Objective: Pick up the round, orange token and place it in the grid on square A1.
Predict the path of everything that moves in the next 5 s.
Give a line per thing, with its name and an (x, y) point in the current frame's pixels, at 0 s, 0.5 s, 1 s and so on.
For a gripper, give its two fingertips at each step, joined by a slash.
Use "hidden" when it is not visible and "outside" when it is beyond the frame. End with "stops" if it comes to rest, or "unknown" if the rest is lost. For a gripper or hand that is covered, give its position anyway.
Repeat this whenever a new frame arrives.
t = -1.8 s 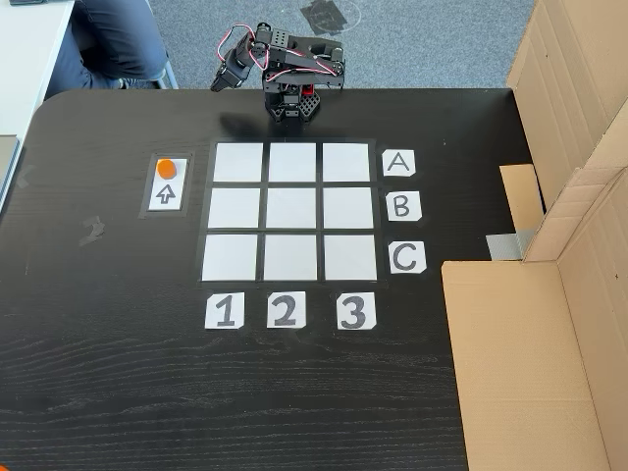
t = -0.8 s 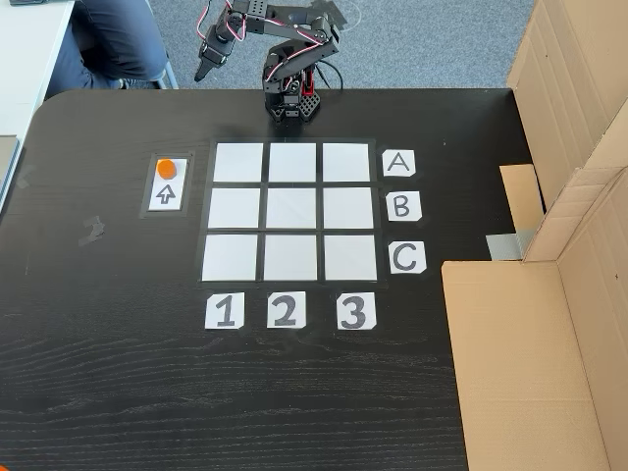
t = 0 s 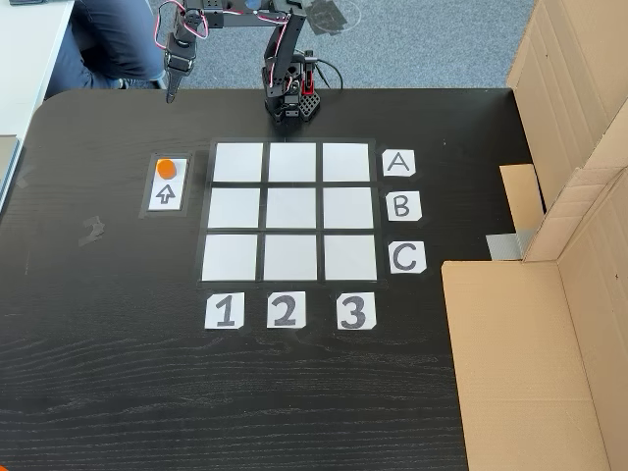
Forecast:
round orange token: (166, 169) (166, 169) (166, 169) (166, 169) (166, 169) (166, 169) (166, 169) (163, 165) (160, 160) (169, 135) (181, 106)
gripper: (171, 92)/(173, 77) (177, 125)/(176, 109) (179, 149)/(178, 131) (178, 161)/(177, 141) (174, 165)/(174, 145) (171, 170)/(172, 150) (171, 170)/(172, 153) (171, 171)/(172, 160) (168, 169)/(169, 158) (158, 141)/(159, 132) (185, 108)/(184, 100)

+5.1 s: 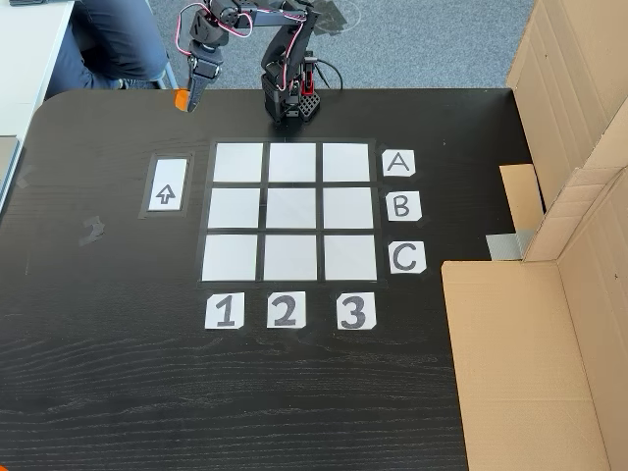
round orange token: (184, 100) (213, 116) (237, 131) (238, 142) (237, 150) (237, 152) stops
gripper: (193, 108)/(192, 100) (231, 124)/(228, 116) (246, 133)/(242, 124) (246, 145)/(241, 136) (243, 153)/(238, 144) (243, 156)/(238, 147) (245, 156)/(237, 142) (239, 156)/(230, 136) (197, 144)/(192, 125) (168, 84)/(168, 69) (190, 41)/(196, 28)

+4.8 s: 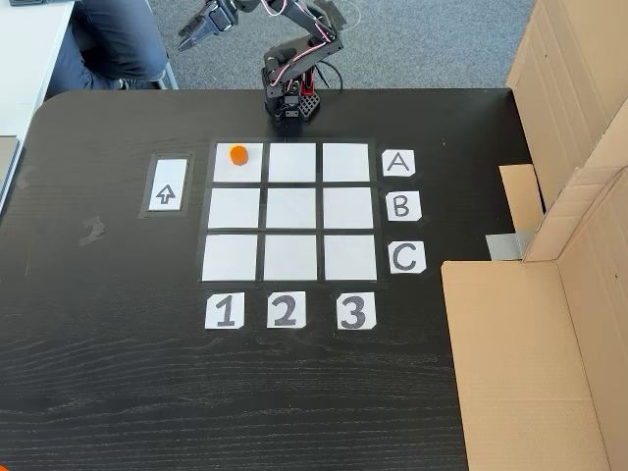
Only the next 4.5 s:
gripper: (180, 44)/(183, 31) (196, 49)/(201, 39) (210, 78)/(211, 77) (209, 91)/(209, 91) stops

